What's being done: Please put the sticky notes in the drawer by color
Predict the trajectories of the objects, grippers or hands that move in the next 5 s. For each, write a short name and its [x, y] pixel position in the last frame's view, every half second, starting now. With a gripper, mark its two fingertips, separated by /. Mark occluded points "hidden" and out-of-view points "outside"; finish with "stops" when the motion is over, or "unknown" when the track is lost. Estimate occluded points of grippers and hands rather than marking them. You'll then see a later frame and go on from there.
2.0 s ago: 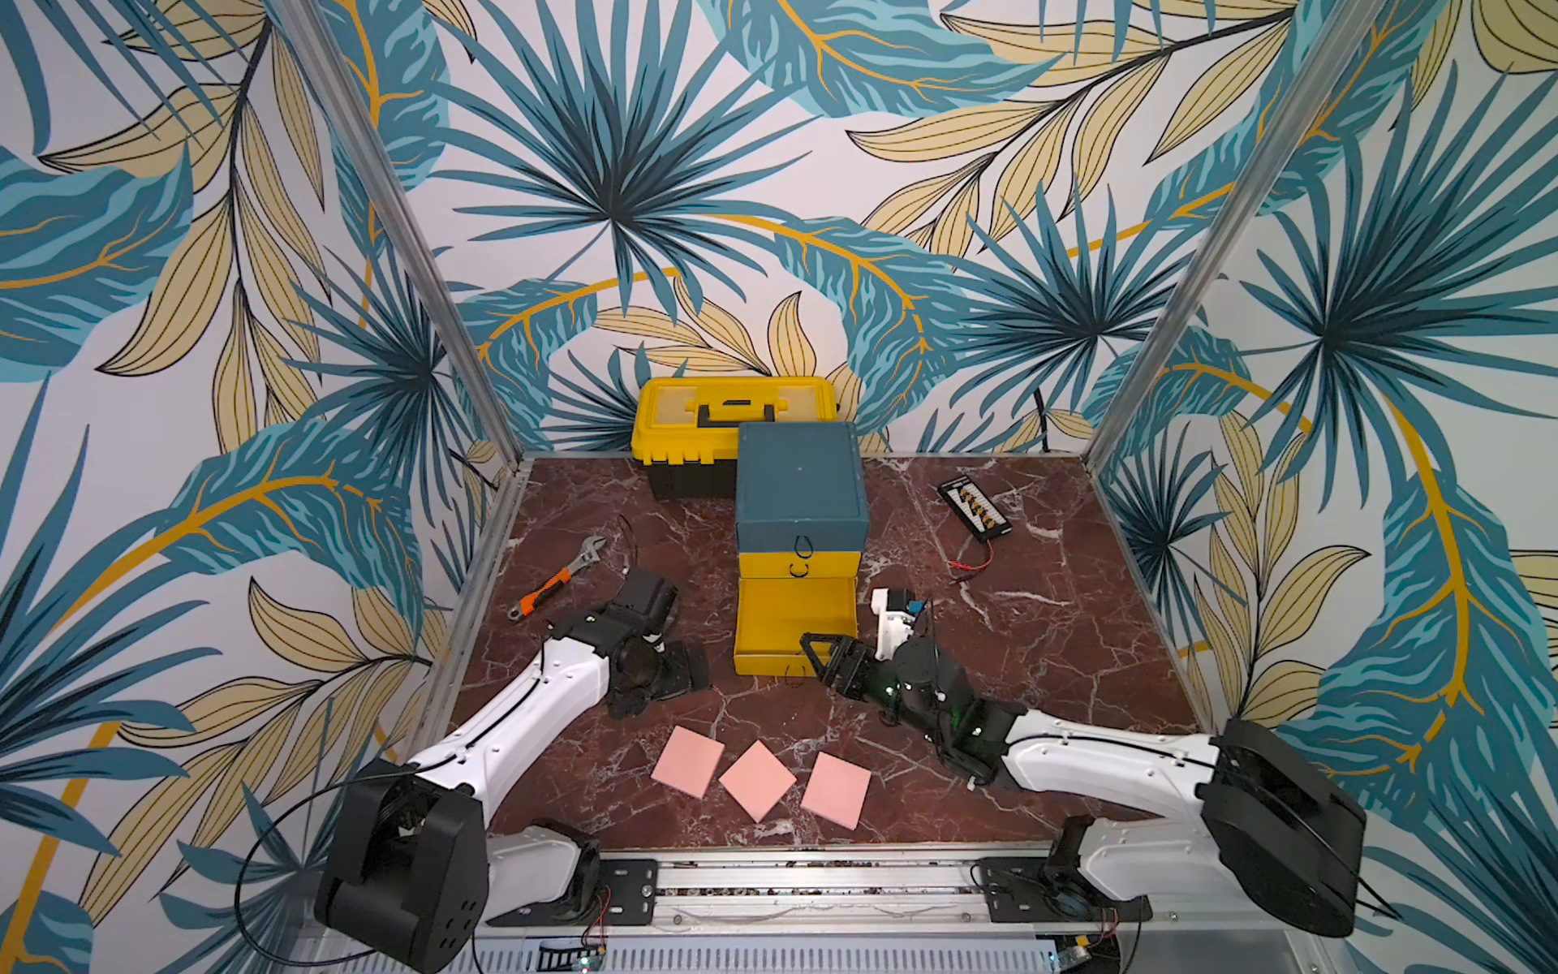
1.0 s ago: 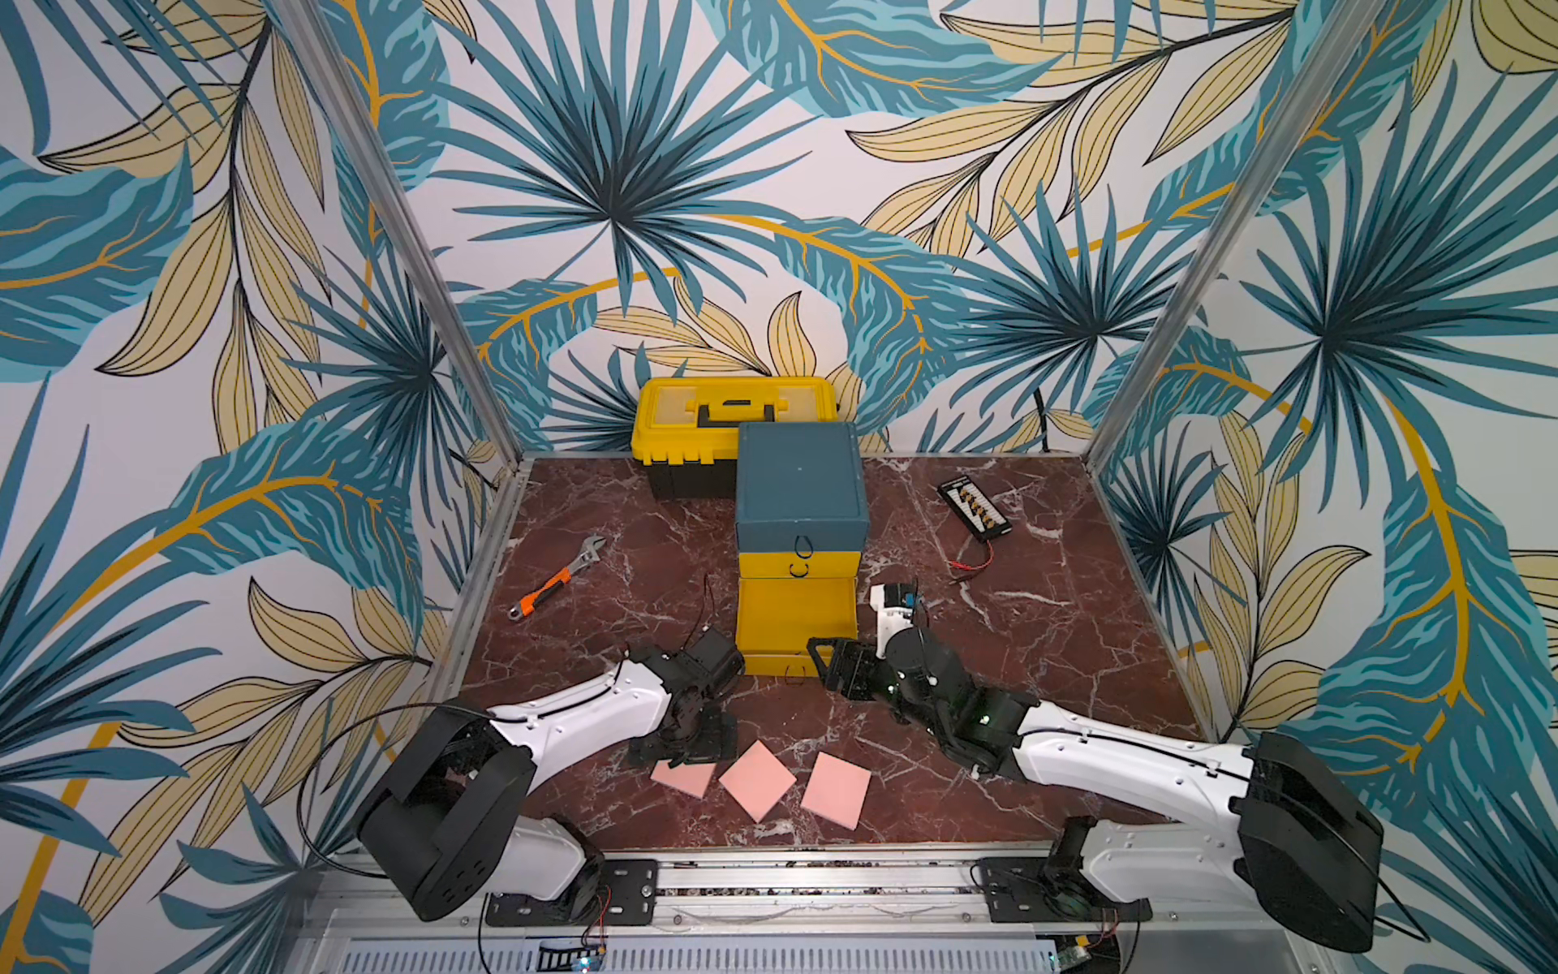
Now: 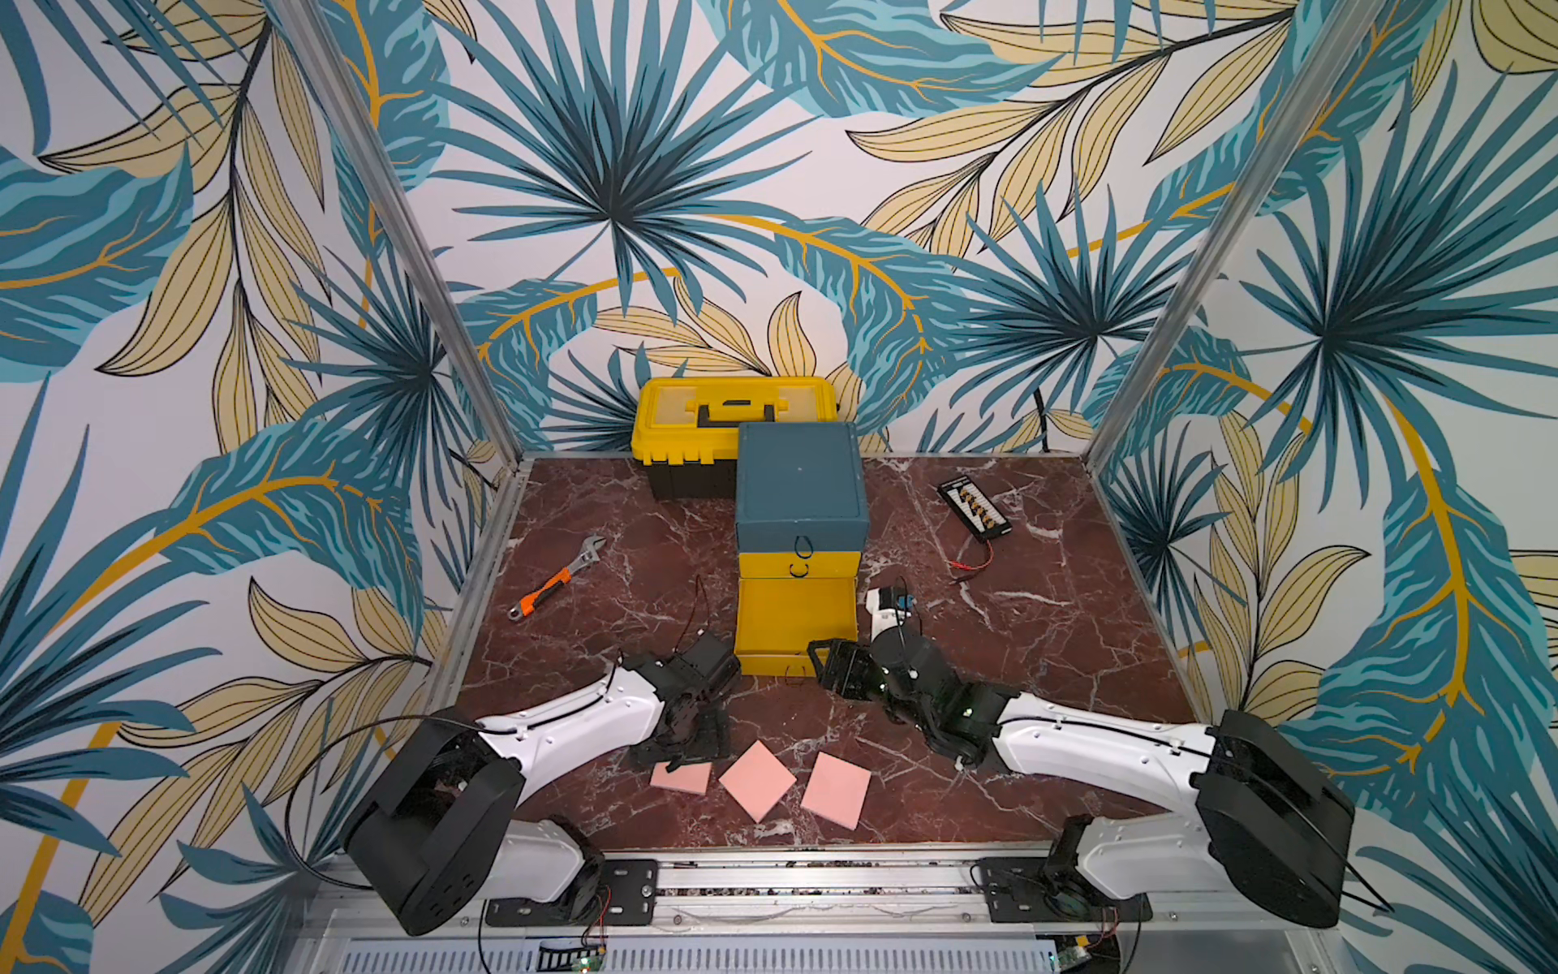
pink sticky note pad: [684, 760] [682, 760] [710, 713] [742, 656] [766, 623] [771, 627] stops
robot's left gripper: [658, 759]/[716, 752] [659, 759]/[714, 752] [682, 716]/[738, 708] [714, 634]/[769, 624] [742, 613]/[792, 604] [748, 609]/[801, 600] [746, 610]/[805, 601] [703, 679]/[768, 668] [712, 768]/[771, 726] [742, 798]/[799, 753] [736, 806]/[790, 759]
robot's right gripper: [810, 647]/[851, 653] [814, 642]/[854, 650] [821, 634]/[861, 644] [855, 614]/[898, 624] [869, 609]/[914, 622] [871, 613]/[916, 626] [872, 618]/[917, 632] [869, 612]/[920, 621] [859, 617]/[911, 621] [849, 623]/[900, 622] [843, 626]/[894, 625]

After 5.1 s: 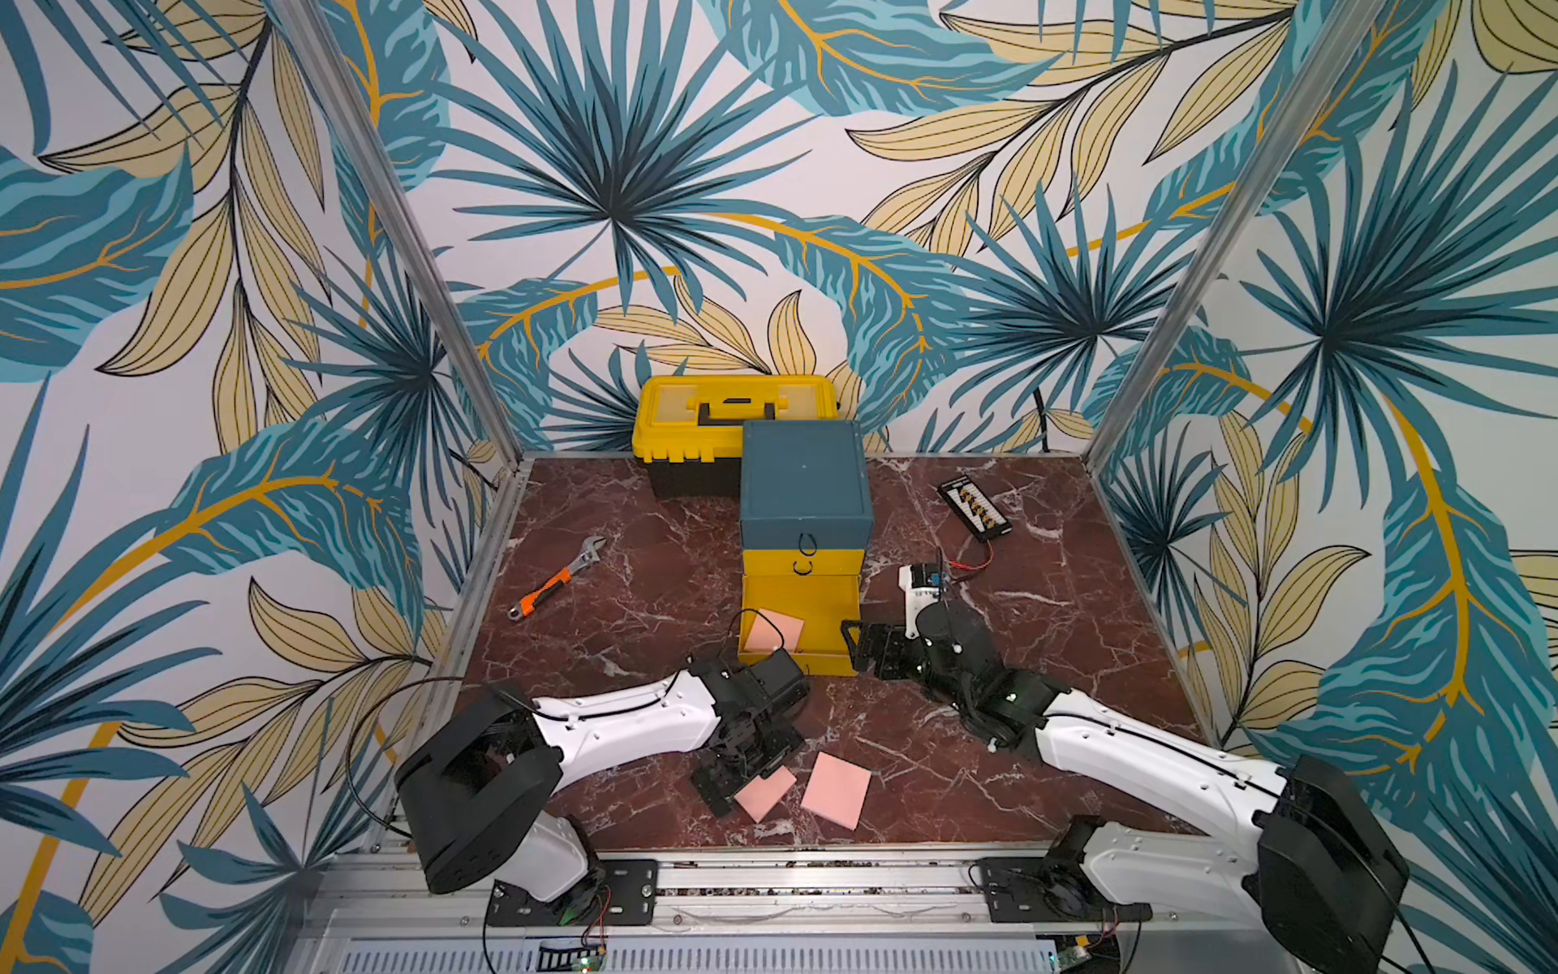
pink sticky note pad: [757, 779] [757, 779] [757, 779] [757, 779] [755, 782] [765, 735] [777, 663] [790, 625] stops
robot's left gripper: [734, 809]/[788, 762] [735, 809]/[788, 764] [735, 809]/[788, 765] [739, 806]/[784, 771] [740, 805]/[782, 774] [746, 769]/[791, 739] [750, 671]/[799, 649] [761, 617]/[810, 609] [765, 622]/[813, 619] [766, 630]/[819, 628] [770, 606]/[830, 606]
robot's right gripper: [843, 626]/[893, 625] [840, 628]/[890, 628] [843, 625]/[892, 626] [843, 625]/[892, 626] [844, 626]/[893, 627] [844, 625]/[893, 627] [853, 607]/[904, 610] [863, 606]/[917, 609] [870, 608]/[924, 612] stops

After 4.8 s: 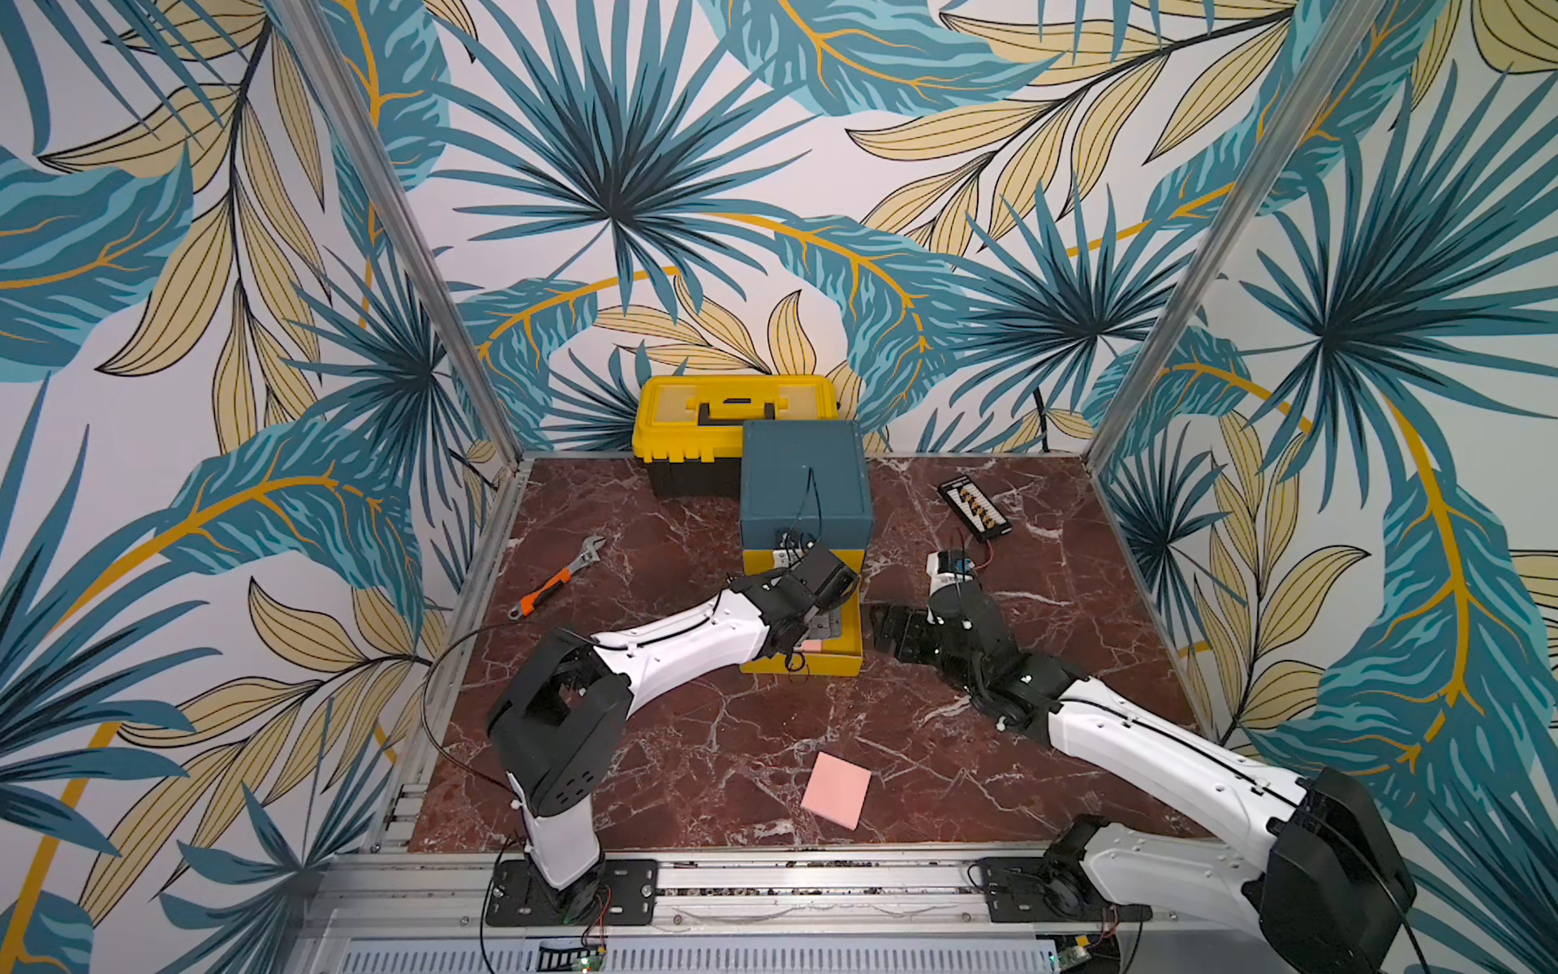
robot's left gripper: [769, 612]/[824, 609] [762, 615]/[828, 622] [770, 707]/[837, 723] [795, 770]/[860, 798] [808, 786]/[873, 816] [807, 788]/[871, 819] [808, 788]/[871, 818] [806, 786]/[867, 811] [809, 788]/[861, 809] [804, 789]/[853, 808] [787, 743]/[843, 755]
robot's right gripper: [872, 610]/[926, 616] [886, 605]/[942, 615] [916, 602]/[978, 617] [931, 603]/[992, 622] [934, 617]/[995, 638] stops

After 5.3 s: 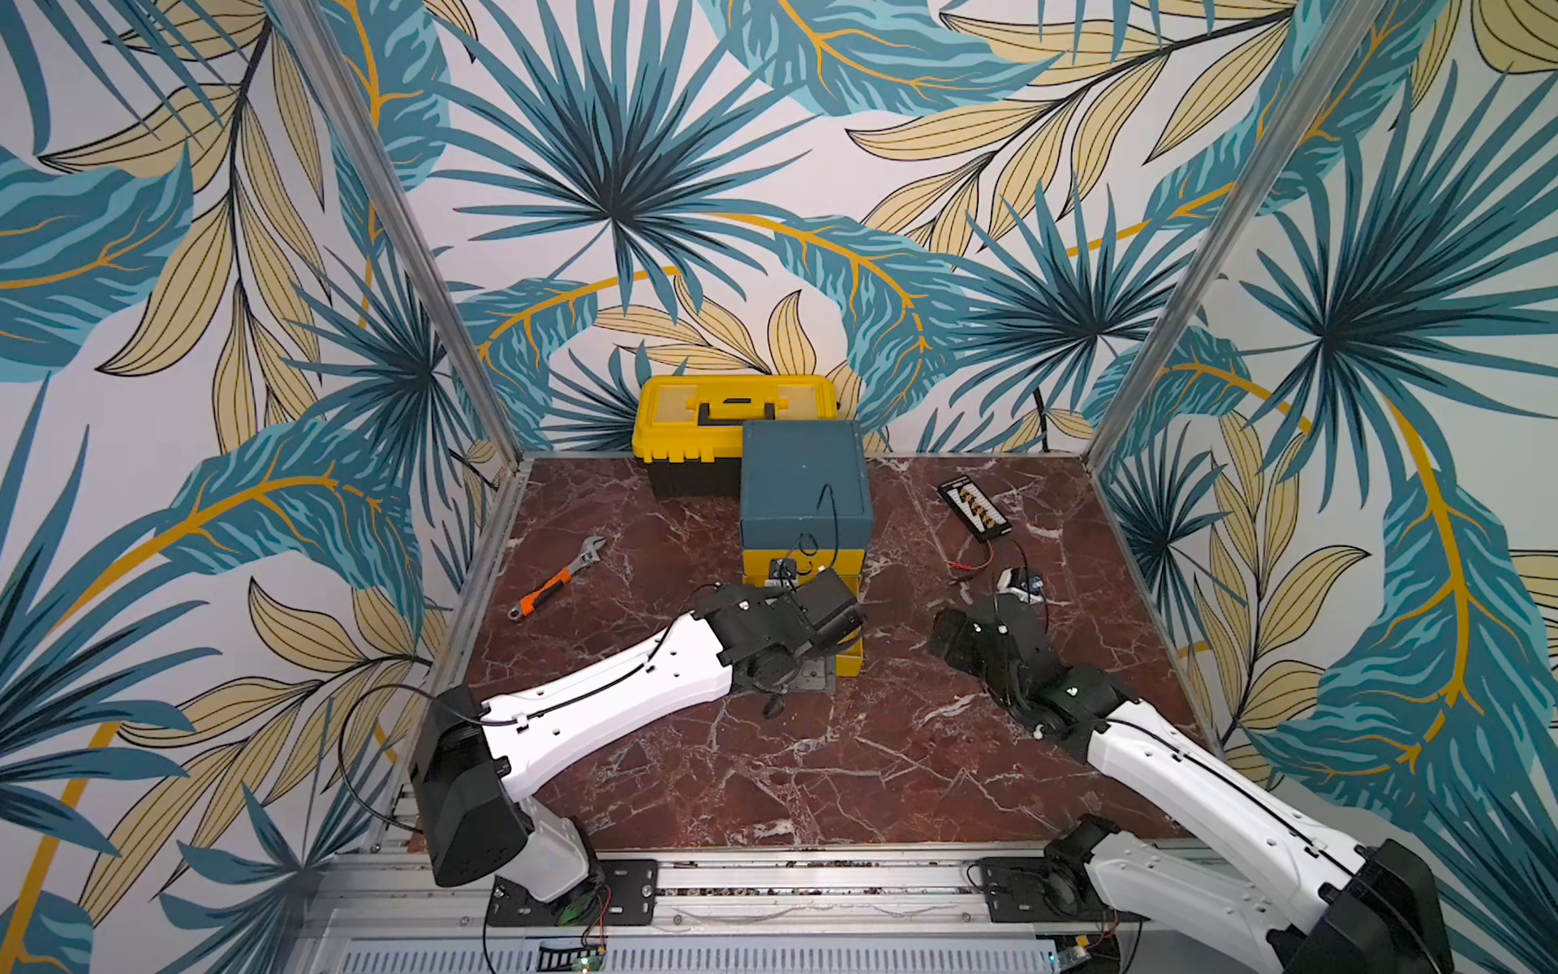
pink sticky note pad: hidden hidden hidden hidden hidden hidden [772, 631] [772, 630] [772, 626] [772, 606] [774, 589]
pink sticky note pad: hidden hidden [796, 631] [796, 631] [796, 631] [796, 631] [796, 631] [796, 630] [796, 626] [796, 606] [796, 589]
pink sticky note pad: hidden [818, 626] [820, 626] [820, 626] [820, 626] [820, 626] [820, 626] [820, 625] [820, 621] [820, 601] [823, 587]
yellow drawer: [801, 626] [801, 626] [801, 626] [801, 626] [801, 626] [801, 626] [801, 626] [801, 625] [801, 621] [801, 604] [803, 589]
robot's left gripper: [761, 664]/[819, 666] [772, 617]/[827, 618] [771, 613]/[823, 613] [783, 616]/[833, 618] [777, 624]/[832, 628] [770, 618]/[806, 618] [773, 698]/[802, 698] [788, 684]/[816, 682] [782, 669]/[820, 666] [785, 651]/[831, 645] [793, 628]/[846, 620]
robot's right gripper: [938, 618]/[998, 640] [936, 618]/[997, 641] [932, 620]/[994, 640] [931, 619]/[992, 639] [929, 613]/[989, 634] [933, 608]/[971, 619] [933, 605]/[970, 616] stops

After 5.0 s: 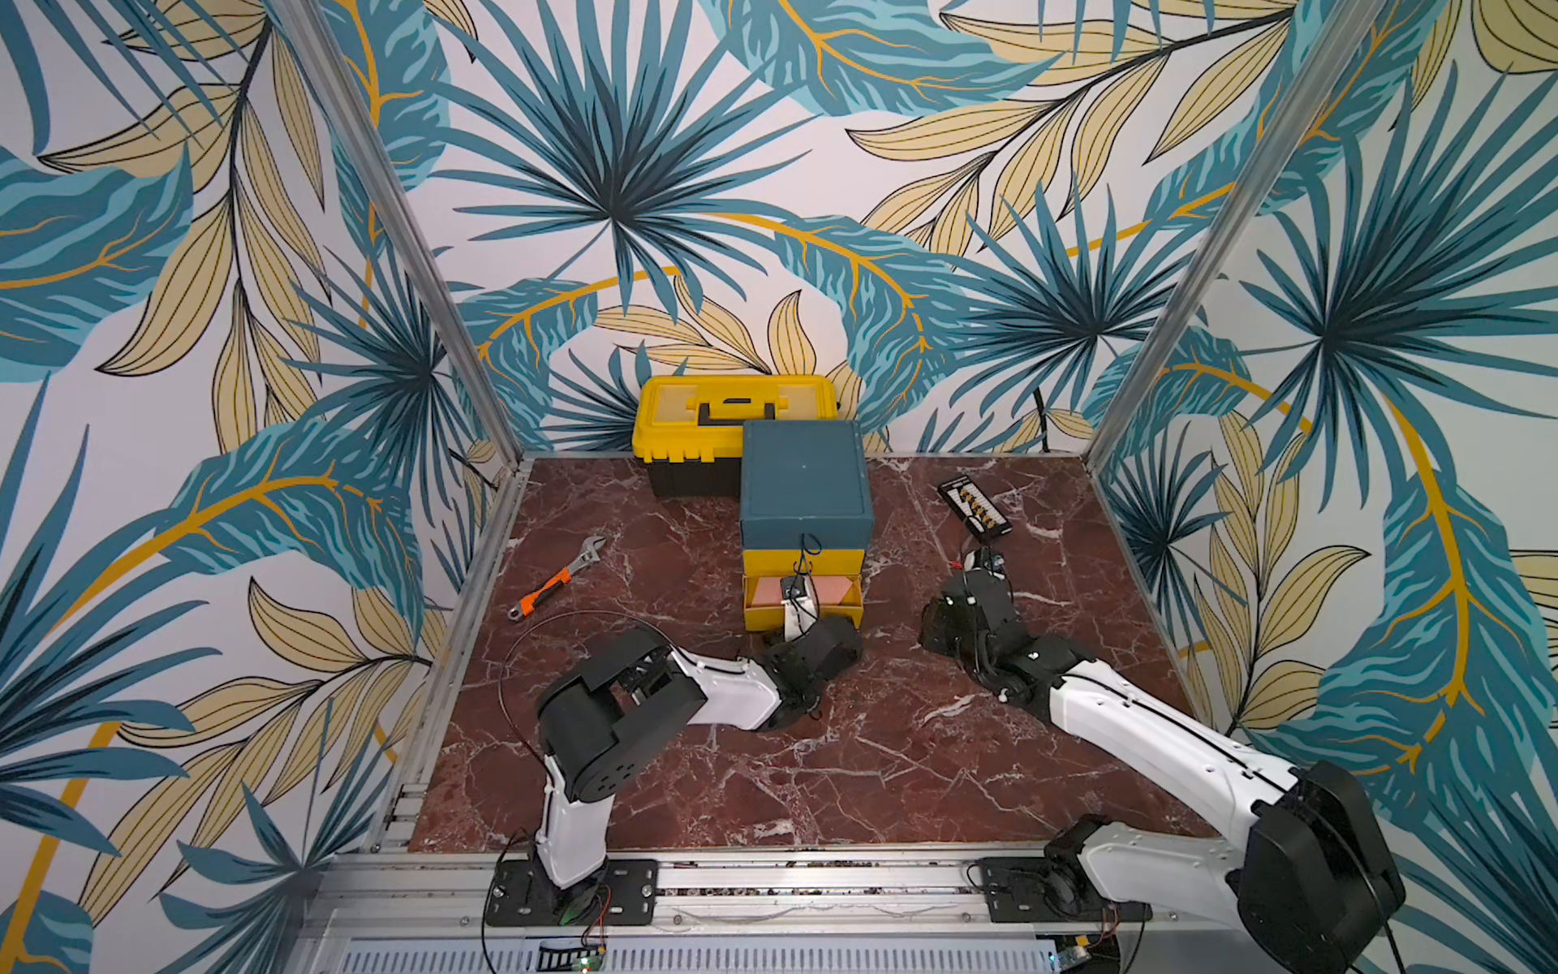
robot's left gripper: [793, 628]/[846, 620] [792, 618]/[848, 611] [788, 607]/[843, 595] [787, 601]/[842, 588] [787, 599]/[842, 586] [790, 593]/[852, 587] [689, 585]/[759, 569] [648, 624]/[719, 608] [635, 634]/[705, 614] stops
robot's right gripper: [924, 611]/[958, 620] [921, 612]/[955, 622] [918, 611]/[951, 620] [915, 610]/[948, 619] [913, 612]/[945, 621] [920, 601]/[957, 611] [924, 585]/[958, 592] [845, 626]/[861, 630] [816, 607]/[830, 611] [814, 591]/[827, 594] [818, 590]/[830, 594]

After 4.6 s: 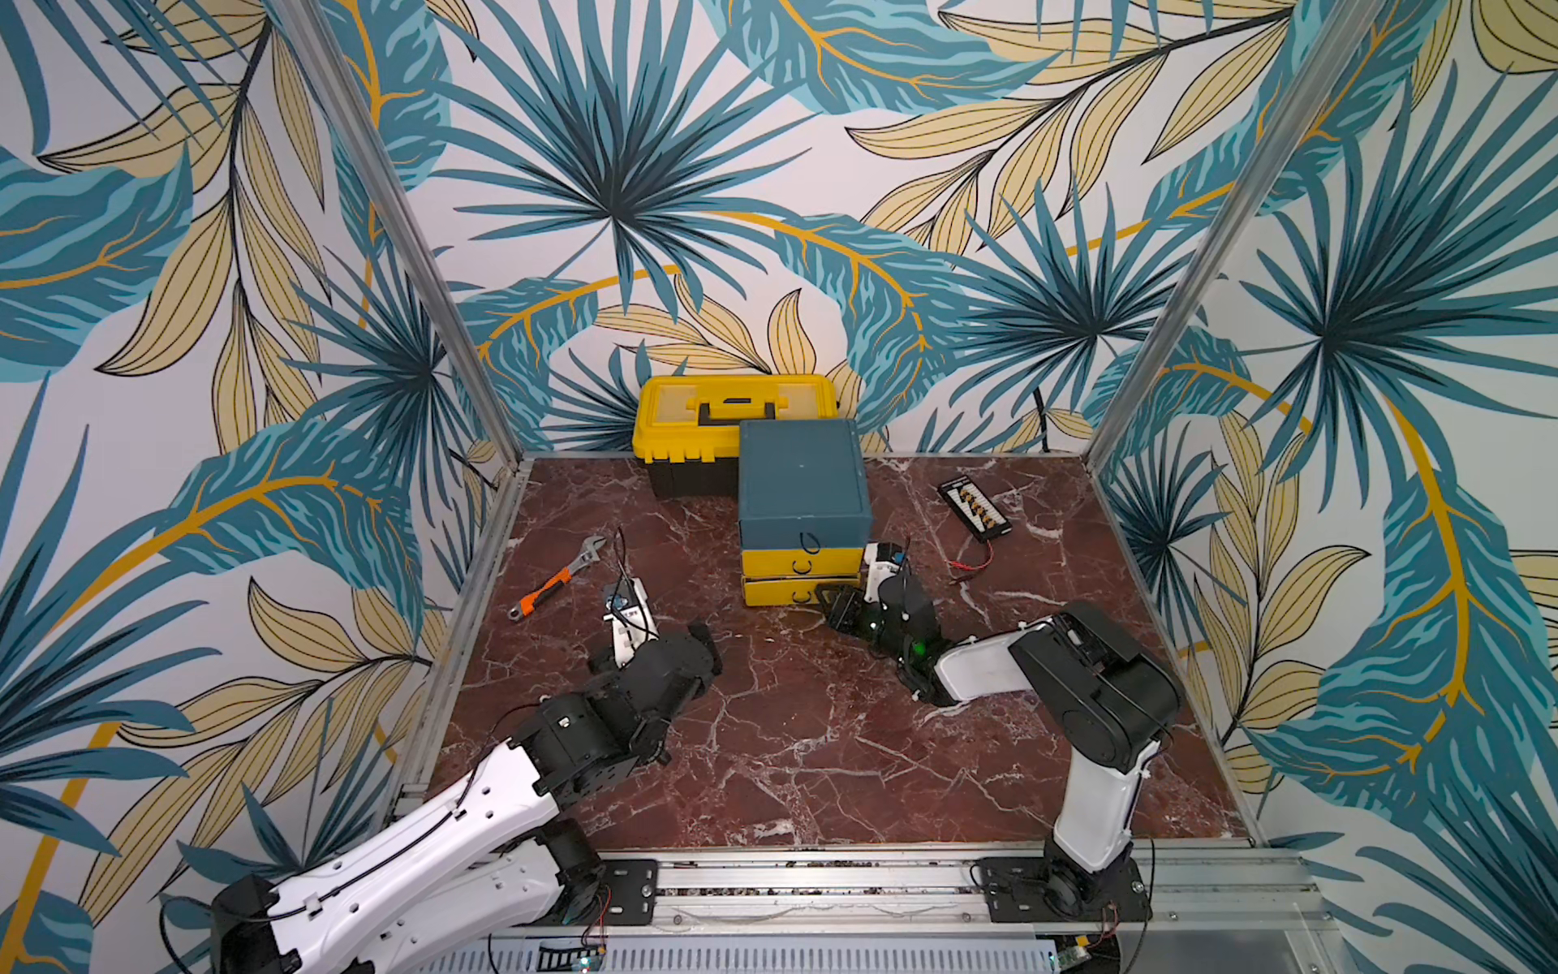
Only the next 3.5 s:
robot's left gripper: [631, 641]/[700, 621] [629, 642]/[698, 619] [625, 647]/[694, 626] [568, 603]/[642, 582] [562, 608]/[627, 598] [582, 582]/[643, 582] stops
robot's right gripper: [816, 588]/[828, 592] [818, 592]/[830, 596] [824, 583]/[837, 588] [885, 561]/[941, 563] [973, 561]/[1031, 568] [982, 583]/[1047, 592] stops

